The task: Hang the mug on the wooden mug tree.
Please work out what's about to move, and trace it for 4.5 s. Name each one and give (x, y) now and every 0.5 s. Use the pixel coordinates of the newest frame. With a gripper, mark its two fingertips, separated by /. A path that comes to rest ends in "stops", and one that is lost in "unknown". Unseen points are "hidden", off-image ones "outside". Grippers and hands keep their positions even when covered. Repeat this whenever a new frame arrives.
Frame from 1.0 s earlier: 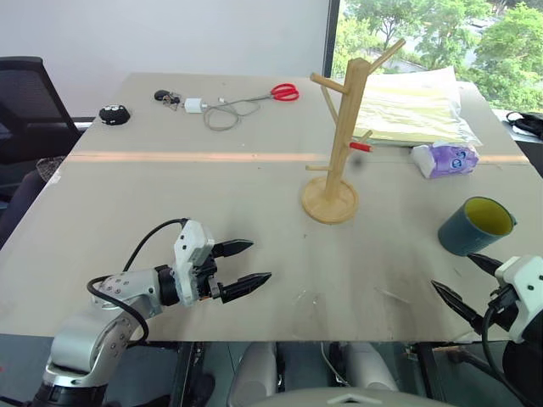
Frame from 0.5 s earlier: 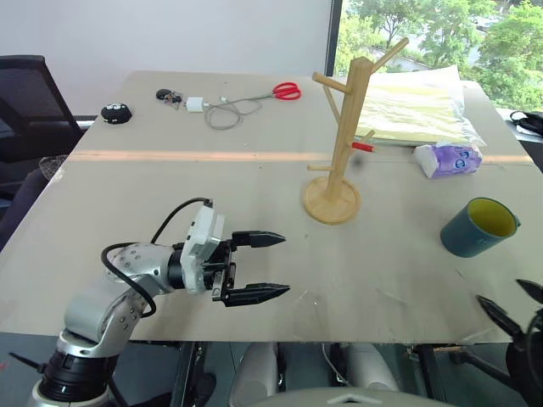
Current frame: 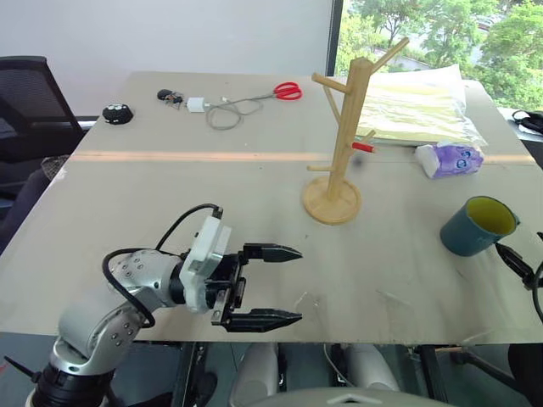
teal mug with yellow interior: (479, 226) (460, 212) (457, 210) (448, 206) (437, 203) (426, 201) (421, 188) (377, 180) (333, 180) (351, 182)
left gripper: (303, 256)/(302, 316) (306, 253)/(310, 314) (305, 251)/(310, 311) (299, 251)/(305, 310) (296, 249)/(304, 307) (293, 247)/(303, 303) (265, 220)/(278, 265) (235, 210)/(244, 254) (235, 217)/(248, 259) (235, 213)/(255, 249)
right gripper: (495, 242)/(537, 232) (480, 223)/(521, 213) (478, 220)/(507, 212) (462, 211)/(490, 204) (451, 205)/(470, 199) (440, 199)/(449, 194) (438, 184)/(446, 176) (394, 165)/(399, 154) (346, 163)/(353, 153) (390, 199)/(401, 182)

